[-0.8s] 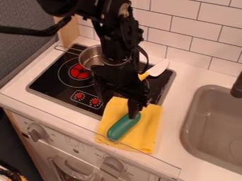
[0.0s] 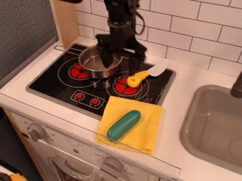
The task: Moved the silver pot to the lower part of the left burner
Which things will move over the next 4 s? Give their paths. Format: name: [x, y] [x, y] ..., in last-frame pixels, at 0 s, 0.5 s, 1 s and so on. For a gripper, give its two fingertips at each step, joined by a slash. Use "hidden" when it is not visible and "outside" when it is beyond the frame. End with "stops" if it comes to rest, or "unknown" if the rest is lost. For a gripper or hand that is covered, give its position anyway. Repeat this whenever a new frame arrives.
silver pot: [100, 62] [103, 61] [108, 60] [106, 57] [84, 48] [66, 64] [47, 80] [47, 86] [51, 87]
black robot gripper: [107, 66]/[132, 74] [115, 65]/[138, 71] [123, 64]/[140, 69] [124, 63]/[130, 65] [104, 52]/[108, 53] [86, 70]/[90, 72] [68, 88]/[72, 90] [67, 94]/[72, 96] [71, 85]/[90, 88]

